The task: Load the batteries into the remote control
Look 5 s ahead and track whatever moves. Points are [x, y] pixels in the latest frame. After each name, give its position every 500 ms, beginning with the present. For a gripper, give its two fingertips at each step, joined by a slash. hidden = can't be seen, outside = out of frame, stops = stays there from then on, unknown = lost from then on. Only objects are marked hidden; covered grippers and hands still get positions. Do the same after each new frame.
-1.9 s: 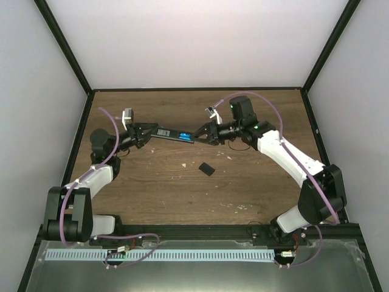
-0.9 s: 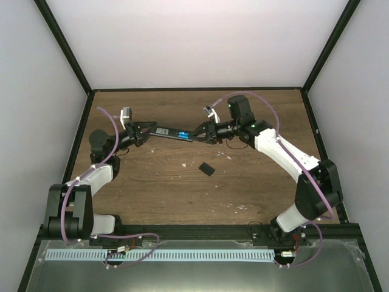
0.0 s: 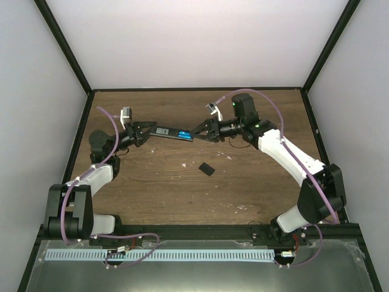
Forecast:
black remote control: [171, 133] [171, 133] [171, 134] [170, 133] [169, 139] [167, 150] [167, 160] [167, 162] [167, 162] [168, 163] [170, 165]
blue battery: [184, 133] [184, 133] [184, 133] [183, 133] [181, 139] [180, 151] [179, 162] [179, 164] [179, 163] [180, 165] [182, 168]
blue battery: [184, 136] [184, 136] [183, 136] [182, 136] [181, 142] [179, 154] [179, 165] [179, 166] [179, 166] [179, 167] [181, 170]
robot's left gripper: [157, 124]/[157, 124] [157, 124]/[156, 124] [156, 124]/[156, 124] [156, 124]/[156, 123] [155, 128]/[155, 128] [155, 143]/[155, 142] [155, 152]/[156, 152] [155, 154]/[156, 153] [155, 153]/[155, 152] [155, 154]/[156, 153] [158, 155]/[158, 155]
robot's right gripper: [192, 133]/[194, 135] [192, 134]/[194, 135] [191, 135]/[192, 136] [189, 135]/[191, 136] [197, 128]/[205, 129] [210, 155]/[220, 152] [208, 168]/[218, 162] [207, 176]/[217, 168] [208, 176]/[216, 168] stops

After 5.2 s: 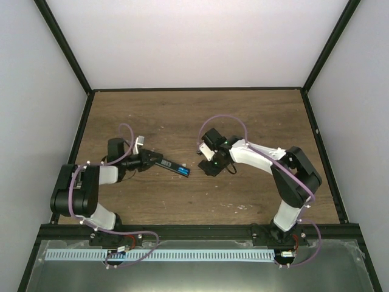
black battery cover: [205, 167] [197, 168] [191, 169] [189, 170] [189, 171] [189, 173] stops
robot's right gripper: [208, 172]/[213, 167] [200, 176]/[204, 170] [193, 174]/[196, 169] [193, 175]/[196, 169] [193, 178]/[195, 172] [193, 180]/[195, 174] [193, 180]/[195, 174] [193, 180]/[195, 172] [191, 180]/[195, 170] [189, 178]/[193, 166] [189, 175]/[194, 164]

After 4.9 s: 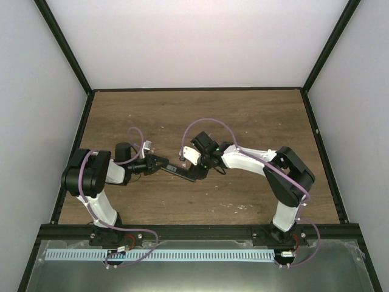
robot's right gripper: [189, 175]/[194, 164] [188, 174]/[194, 163] [185, 170]/[188, 163] [185, 167]/[189, 161] [195, 172]/[202, 168] [195, 178]/[200, 176] [193, 177]/[198, 175] [193, 176]/[197, 175] [193, 174]/[197, 173] [192, 173]/[196, 173] [189, 170]/[194, 170]

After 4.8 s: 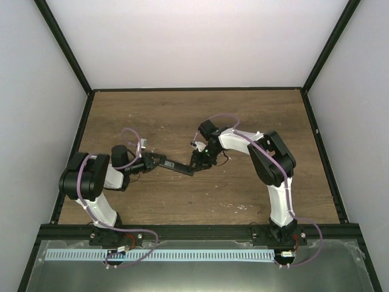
black battery cover: [187, 171] [186, 169] [186, 169] [186, 168] [186, 168] [188, 170] [190, 166] [192, 169] [192, 174] [193, 179] [193, 181]
robot's right gripper: [190, 171]/[194, 171] [188, 169]/[193, 169] [187, 169]/[191, 169] [186, 168]/[191, 169] [185, 168]/[193, 168] [185, 161]/[194, 160] [189, 157]/[197, 152] [185, 154]/[189, 146] [188, 165]/[191, 159] [184, 174]/[186, 169] [180, 181]/[181, 179]

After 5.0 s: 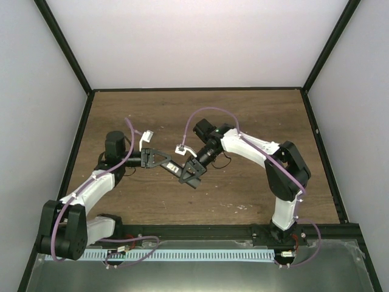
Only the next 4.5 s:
black remote control: [181, 173] [181, 172] [189, 169] [210, 160] [231, 152] [236, 151] stops
robot's left gripper: [171, 158]/[171, 158] [171, 159]/[171, 159] [168, 157]/[169, 157] [140, 145]/[145, 143] [137, 147]/[142, 145] [136, 148]/[142, 145] [137, 148]/[142, 146] [133, 142]/[139, 141] [113, 138]/[129, 132] [108, 140]/[124, 131]
robot's right gripper: [180, 180]/[181, 179] [180, 180]/[181, 180] [182, 180]/[183, 179] [213, 159]/[214, 158] [235, 151]/[237, 150] [239, 155]/[241, 153] [236, 155]/[243, 152] [221, 148]/[242, 139] [214, 119]/[238, 112] [214, 117]/[238, 111]

